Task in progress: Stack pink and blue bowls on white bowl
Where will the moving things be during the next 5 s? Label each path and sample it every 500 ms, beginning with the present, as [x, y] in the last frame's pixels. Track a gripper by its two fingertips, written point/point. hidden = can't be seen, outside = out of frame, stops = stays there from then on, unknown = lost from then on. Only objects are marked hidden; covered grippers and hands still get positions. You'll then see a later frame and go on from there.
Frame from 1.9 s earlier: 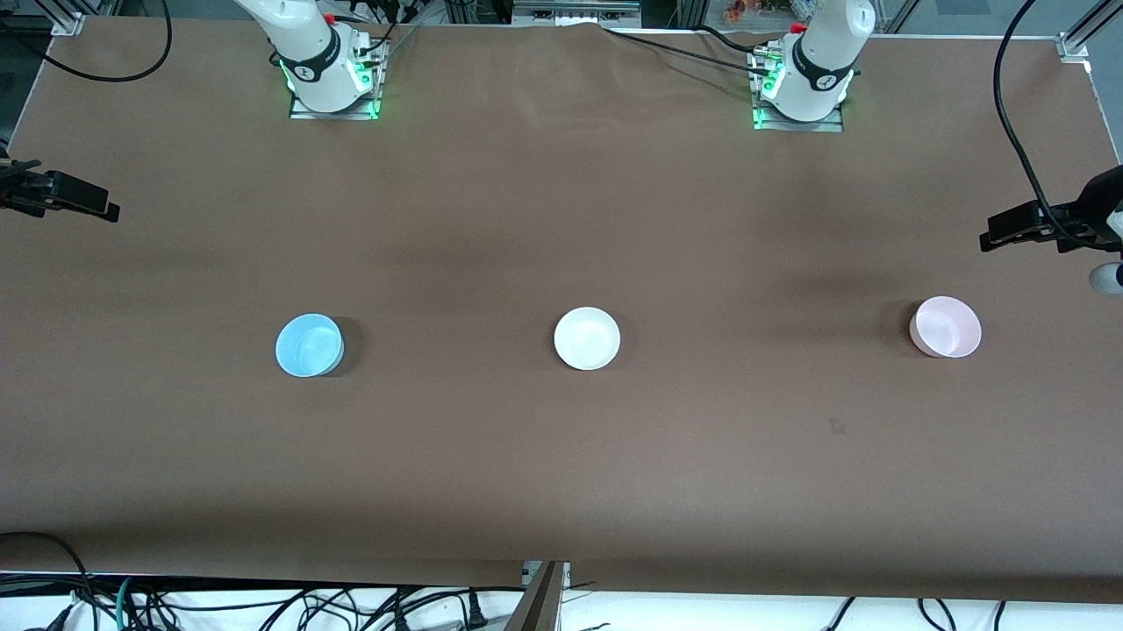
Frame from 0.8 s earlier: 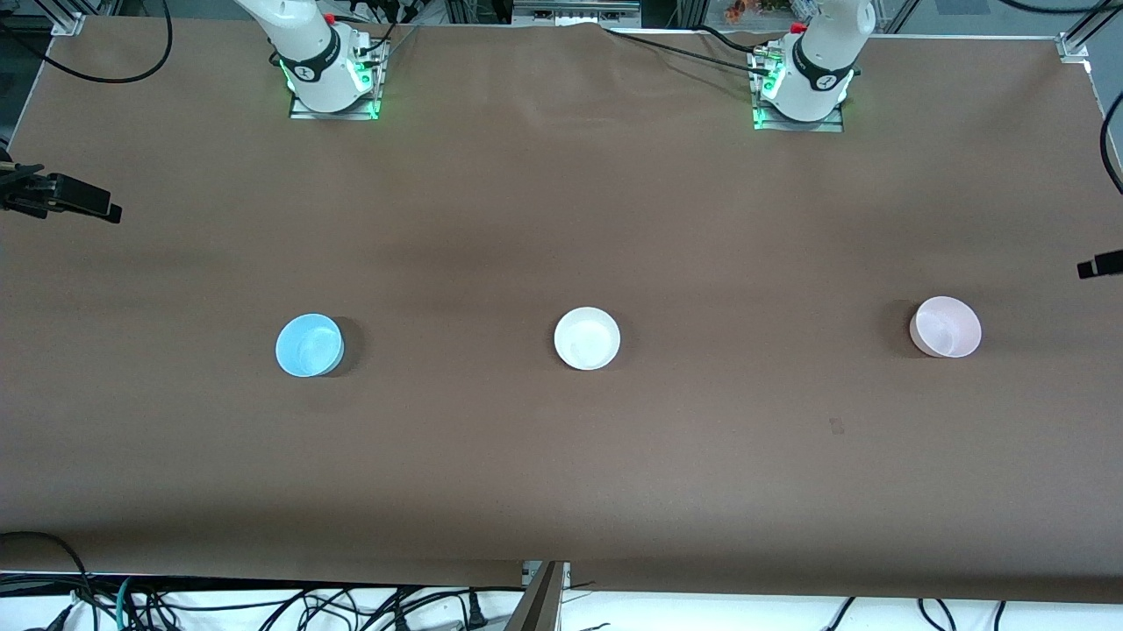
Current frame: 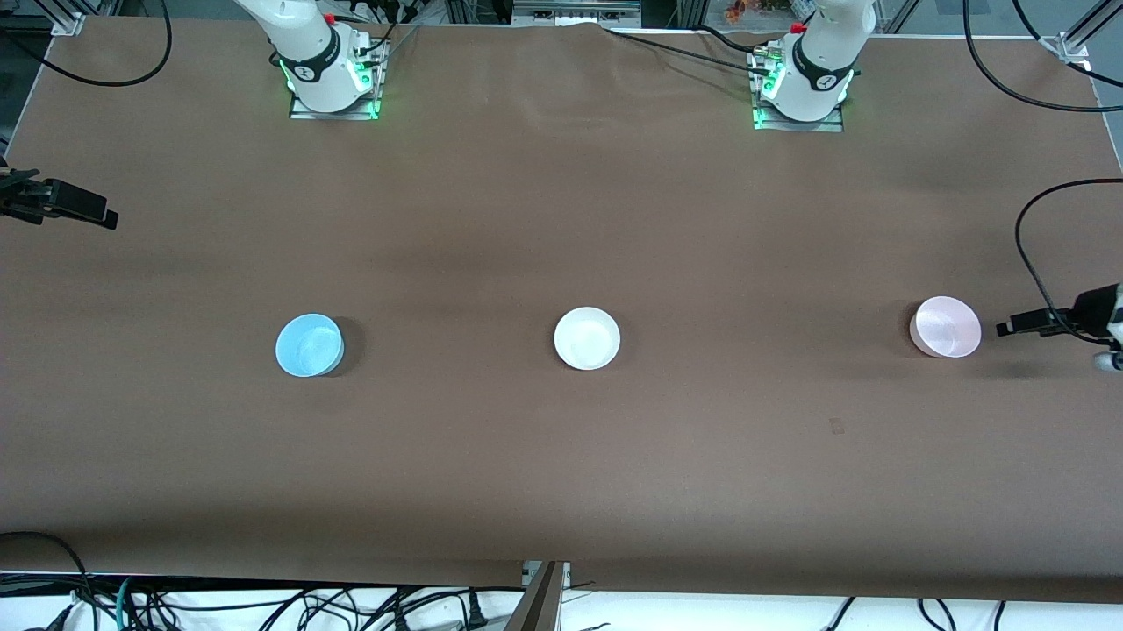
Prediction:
pink bowl: [944, 328] [944, 328] [917, 335] [889, 343] [861, 350] [705, 345] [606, 338] [583, 331] stops
robot's left gripper: [1002, 331]/[1042, 331] [968, 323]/[1005, 322] [960, 318]/[980, 318] [965, 321]/[966, 321] [893, 351]/[894, 351] [726, 341]/[727, 341] [631, 335]/[633, 334] [610, 329]/[611, 329] stops

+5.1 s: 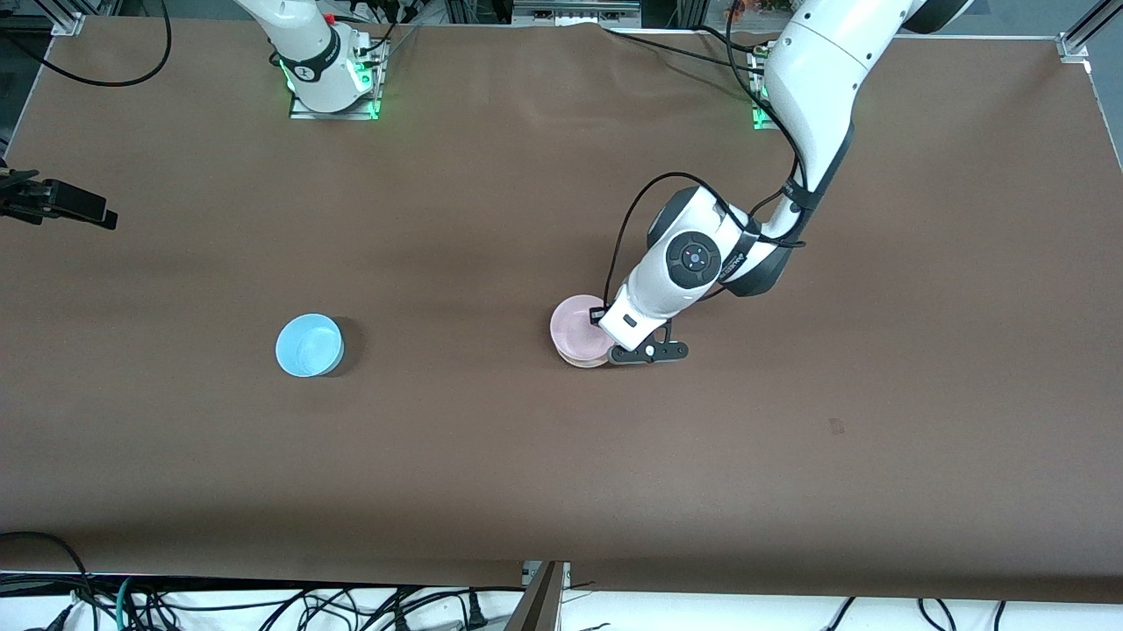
robot's left gripper: [611, 326]/[612, 326] [614, 330]/[616, 330] [616, 331]/[619, 331] [606, 341]/[636, 338] [687, 353]/[737, 349] [879, 340]/[931, 323] [1007, 263]/[1072, 249] [1008, 254]/[1076, 242] [971, 254]/[1039, 245] stops
robot's right gripper: [44, 217]/[111, 222] [44, 217]/[112, 222] [44, 217]/[112, 222] [44, 217]/[112, 221] [44, 218]/[112, 223] [42, 219]/[108, 225] [112, 294]/[169, 298] [192, 352]/[242, 354] [225, 356]/[272, 359] [239, 350]/[284, 352] [246, 347]/[290, 349]

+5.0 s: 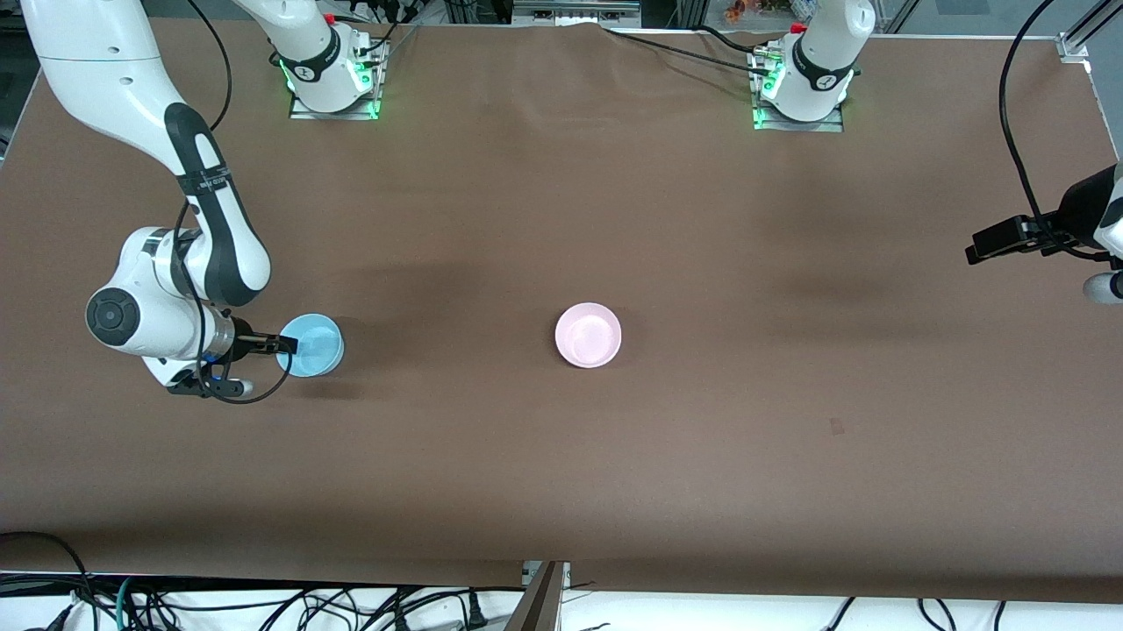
blue bowl: [309, 345] [309, 345] [309, 345] [309, 345] [305, 344] [297, 346] [326, 346] [430, 331] [523, 328] [576, 333] [585, 336]
robot's right gripper: [246, 347]/[290, 349] [248, 340]/[291, 342] [255, 338]/[290, 340] [263, 339]/[284, 340] [270, 341]/[274, 341] [266, 344]/[267, 344] [269, 349]/[269, 349] [392, 328]/[393, 329] [497, 312]/[498, 312] [546, 320]/[547, 321] [560, 325]/[560, 326]

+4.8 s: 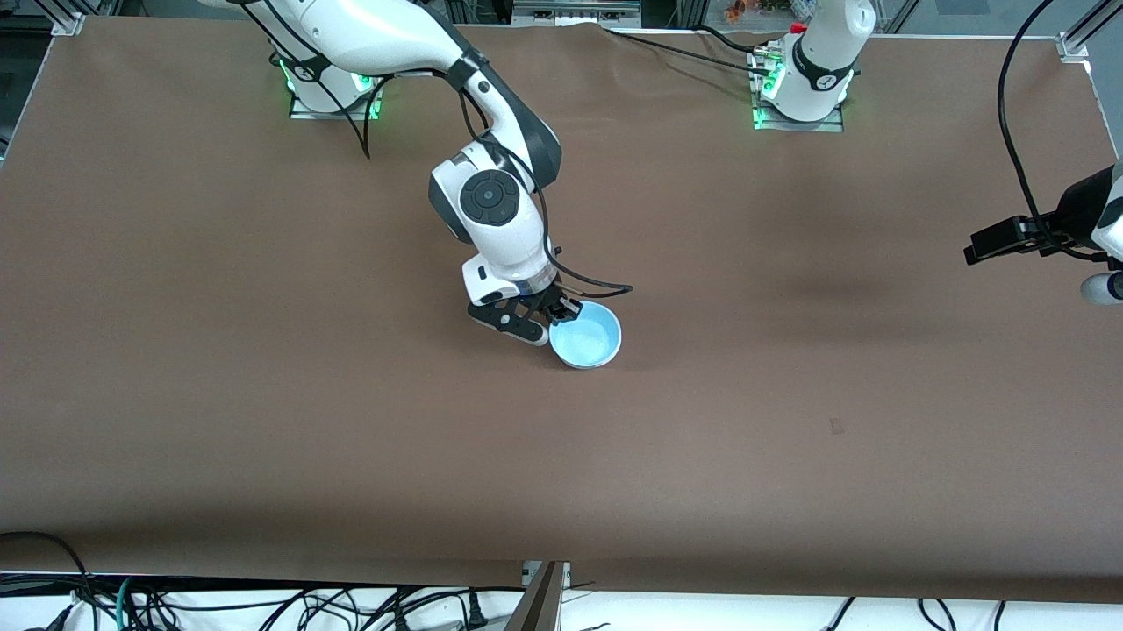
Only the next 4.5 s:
robot's right gripper: [554, 322]/[554, 322] [559, 327]/[560, 327] [560, 324]/[561, 325] [556, 324]/[565, 328] [535, 326]/[565, 340] [444, 331]/[479, 348] [265, 308]/[310, 319] [155, 281]/[213, 291] [138, 246]/[195, 256] [132, 200]/[190, 211]

